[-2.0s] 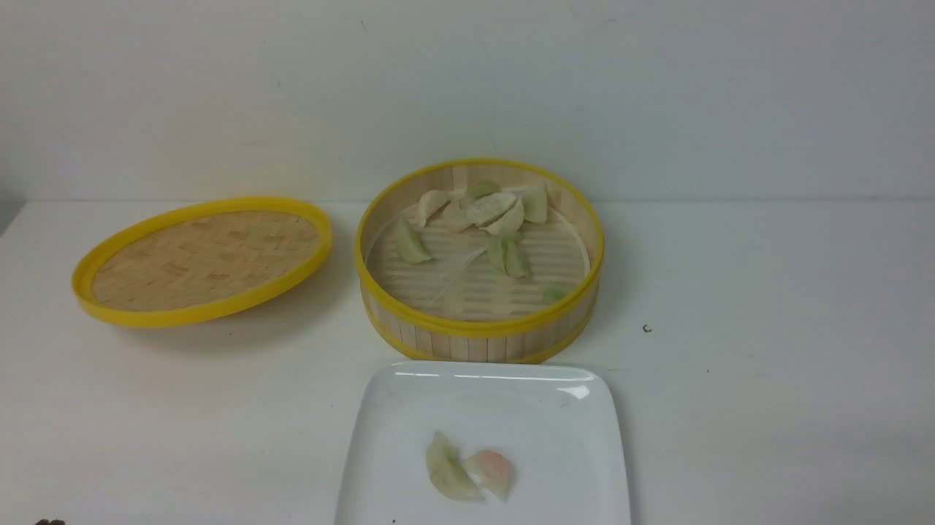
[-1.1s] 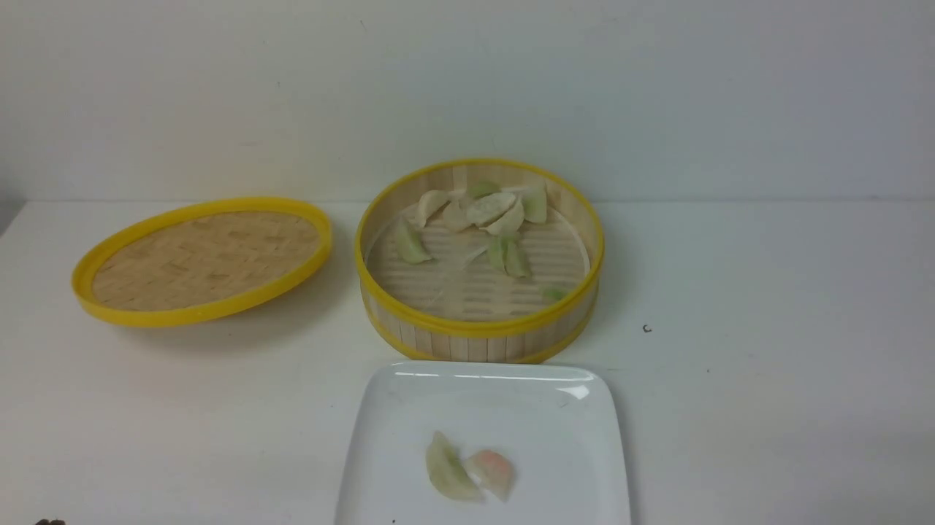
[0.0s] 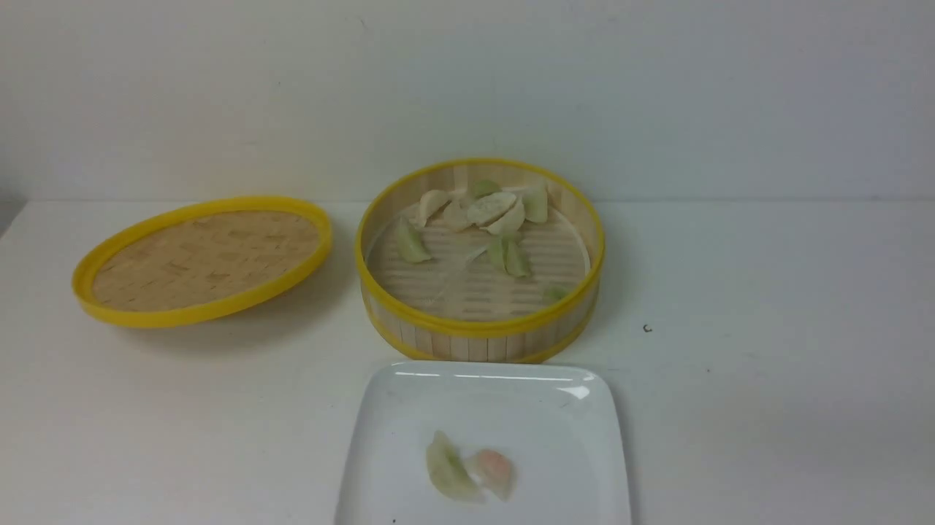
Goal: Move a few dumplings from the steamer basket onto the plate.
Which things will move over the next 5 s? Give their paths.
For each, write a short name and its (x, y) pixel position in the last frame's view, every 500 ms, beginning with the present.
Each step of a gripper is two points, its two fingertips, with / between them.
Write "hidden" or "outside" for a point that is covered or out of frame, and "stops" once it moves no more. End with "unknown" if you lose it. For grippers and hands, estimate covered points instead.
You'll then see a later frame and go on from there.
pale green dumpling: (412, 244) (412, 244) (411, 244) (407, 245) (402, 258) (375, 223) (396, 433) (409, 430) (422, 428) stops
robot's left gripper: outside (313, 239)/(313, 239) (406, 220)/(407, 220) (388, 217)/(431, 231) (398, 245)/(418, 251) (376, 209)/(399, 217) (396, 417)/(419, 430) (366, 364)/(391, 377) (225, 379)/(225, 379) (121, 488)/(121, 488) (97, 482)/(97, 482)
robot's right gripper: outside outside outside outside outside outside outside (925, 360)/(926, 360) (693, 258)/(695, 257) (532, 262)/(568, 245) (525, 304)/(560, 286)

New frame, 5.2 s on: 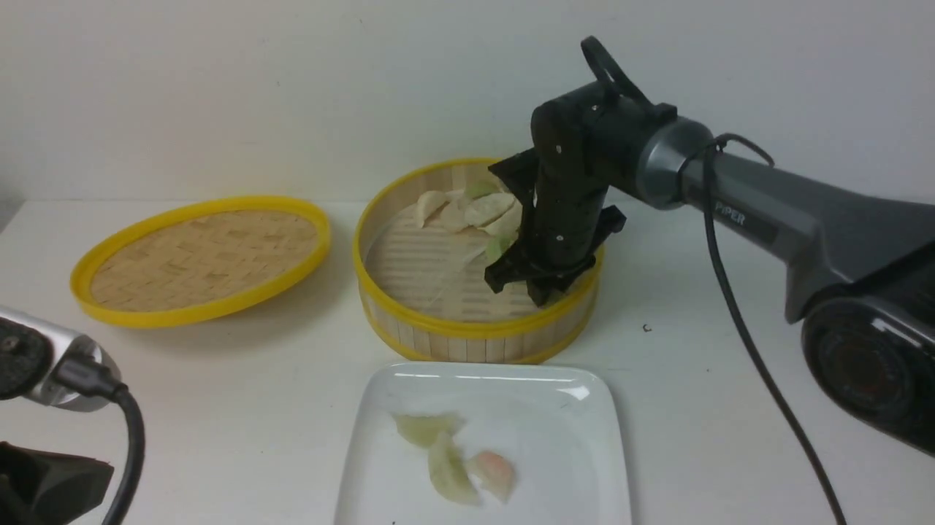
small green dumpling: (552, 298) (553, 355) (553, 439) (541, 452) stops
robot's left gripper: (95, 481)/(95, 481) (91, 474)/(91, 474) (94, 467)/(94, 467) (94, 467)/(94, 467) (111, 432)/(111, 432) (123, 381)/(123, 381) (55, 450)/(55, 450) (51, 445)/(51, 445) outside stops
robot's right gripper: (539, 295)/(550, 289) (525, 212)/(540, 206) (524, 434)/(549, 420) (568, 281)/(578, 276) outside outside stops

